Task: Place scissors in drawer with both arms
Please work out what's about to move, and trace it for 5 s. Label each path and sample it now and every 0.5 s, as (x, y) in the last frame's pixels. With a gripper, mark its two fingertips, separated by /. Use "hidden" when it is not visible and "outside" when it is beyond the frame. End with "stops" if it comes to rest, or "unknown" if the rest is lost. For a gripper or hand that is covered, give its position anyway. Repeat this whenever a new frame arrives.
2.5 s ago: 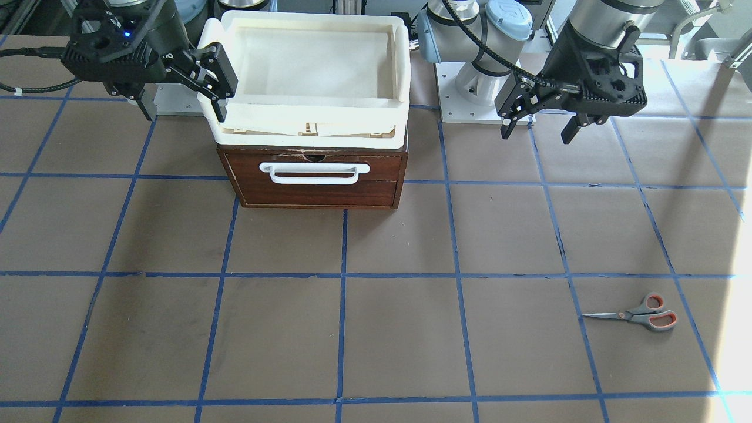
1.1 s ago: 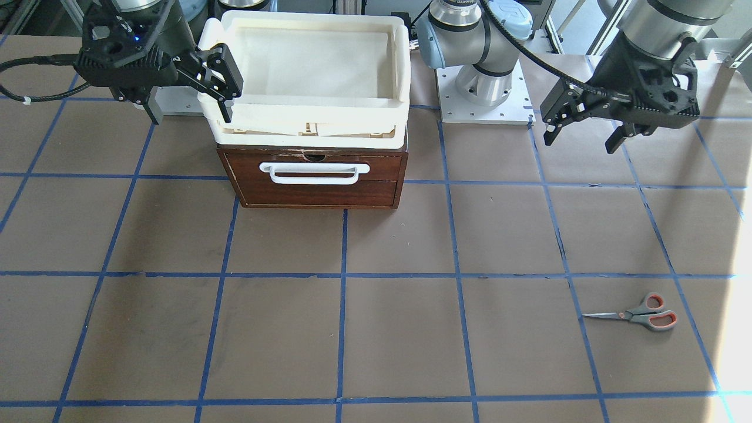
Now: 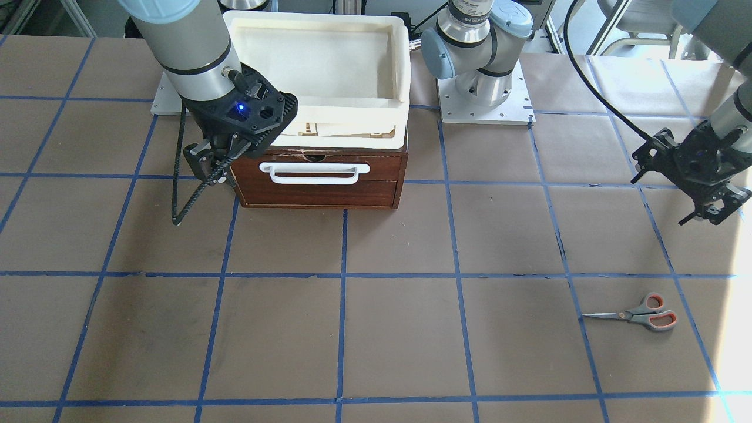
robot's left gripper: (677, 221)/(634, 184) (678, 253)/(652, 210) (660, 289)/(648, 246) (649, 315)/(638, 273) (639, 327)/(629, 286) (635, 329)/(625, 291) (633, 331)/(624, 293) (633, 330)/(626, 303) (631, 326)/(627, 310) (637, 328)/(633, 312) (645, 323)/(641, 306)
robot's right gripper: (270, 137)/(234, 178) (282, 150)/(271, 198) (309, 166)/(306, 212) (314, 173)/(314, 215) (312, 173)/(314, 213) (314, 173)/(315, 216) (318, 166)/(318, 212) stops

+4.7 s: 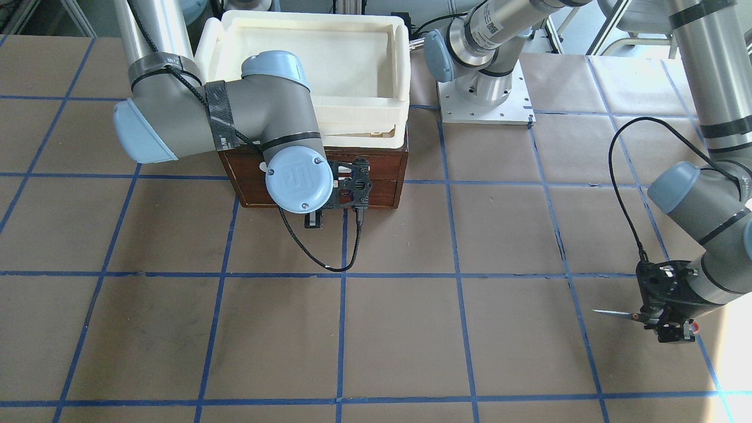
orange-handled scissors: (653, 315) (653, 306) (653, 298) (652, 296) (651, 296) (649, 297) (648, 297) stops
wooden drawer with white handle: (314, 146) (314, 146) (314, 146) (314, 146) (313, 156) (312, 171) (312, 186) (312, 197) (312, 205) (312, 209) (312, 211)
robot's left gripper: (643, 328)/(638, 312) (644, 318)/(640, 301) (644, 309)/(640, 291) (641, 309)/(637, 291) (638, 309)/(634, 292) (636, 310)/(633, 293) (635, 310)/(632, 293) stops
robot's right gripper: (315, 161)/(315, 205) (316, 165)/(316, 209) (314, 172)/(314, 214) (314, 176)/(314, 212) (316, 186)/(316, 218) (316, 211)/(316, 244) (310, 230)/(309, 263) (313, 249)/(312, 283) (314, 259)/(313, 294) (314, 264)/(313, 304) (312, 267)/(311, 314)

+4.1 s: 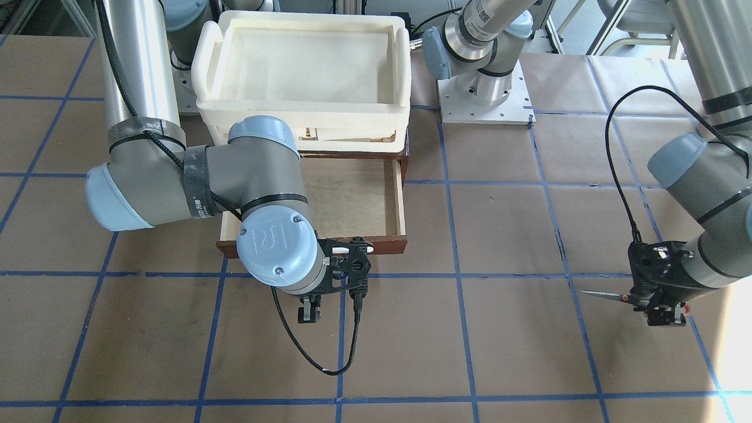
orange-handled scissors: (645, 297) (644, 298) (643, 298) (635, 298) (600, 295) (546, 275) (483, 246) (436, 227) (389, 208) (350, 194) (349, 203)
robot's left gripper: (633, 311)/(629, 293) (632, 311)/(628, 294) (631, 311)/(627, 294) (630, 312)/(626, 294) (605, 309)/(601, 291) (537, 291)/(535, 272) (463, 256)/(463, 238) (377, 223)/(379, 206) (346, 204)/(348, 188) (342, 204)/(345, 187) (340, 210)/(343, 194)
robot's right gripper: (315, 261)/(314, 297) (313, 266)/(312, 307) (312, 268)/(310, 316) (298, 254)/(285, 309) (274, 209)/(229, 255) (255, 149)/(198, 179) (256, 118)/(195, 131) (242, 119)/(178, 127) (234, 119)/(169, 121) stops

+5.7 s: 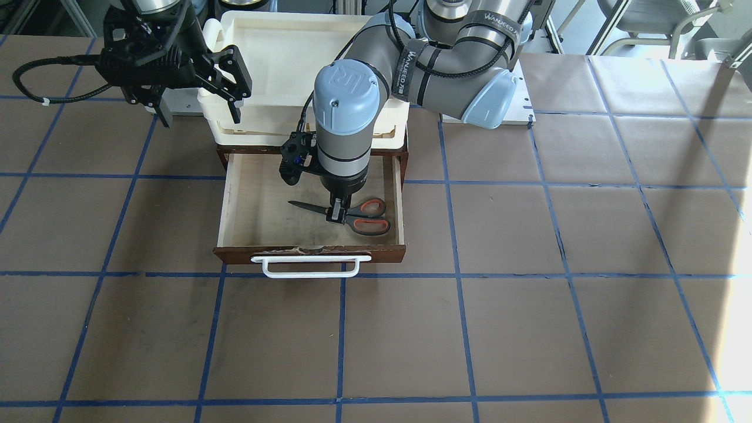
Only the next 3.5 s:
robot's left gripper: (339, 215)/(343, 199) (336, 220)/(345, 179) (351, 210)/(344, 167) (407, 207)/(371, 168) (483, 194)/(423, 174) (549, 181)/(492, 175) (574, 164)/(518, 164) (572, 148)/(518, 152)

